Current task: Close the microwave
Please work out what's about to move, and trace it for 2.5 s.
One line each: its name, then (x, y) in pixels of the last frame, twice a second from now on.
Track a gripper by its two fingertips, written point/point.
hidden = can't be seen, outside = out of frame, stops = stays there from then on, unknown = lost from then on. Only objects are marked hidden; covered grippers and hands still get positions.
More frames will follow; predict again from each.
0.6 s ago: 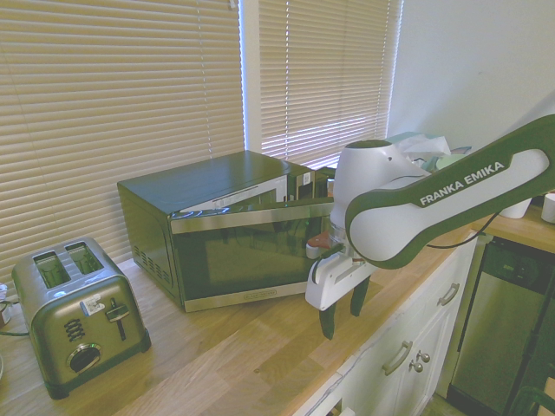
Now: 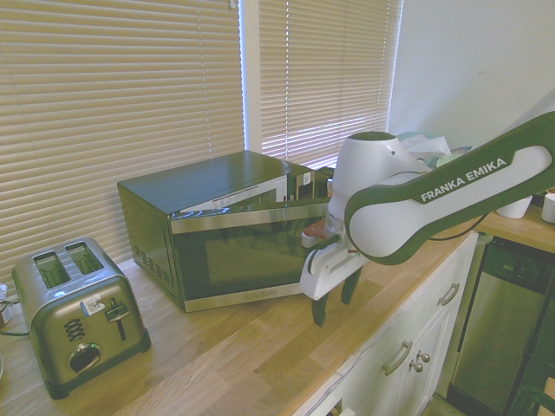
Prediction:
microwave door: (251, 255) (248, 250) (245, 246) (241, 241) (235, 239) (234, 238)
robot gripper: (320, 325)/(346, 303) (295, 290)/(321, 272) (269, 256)/(296, 240) (248, 227)/(275, 215) (241, 225)/(270, 213) (263, 246)/(292, 233)

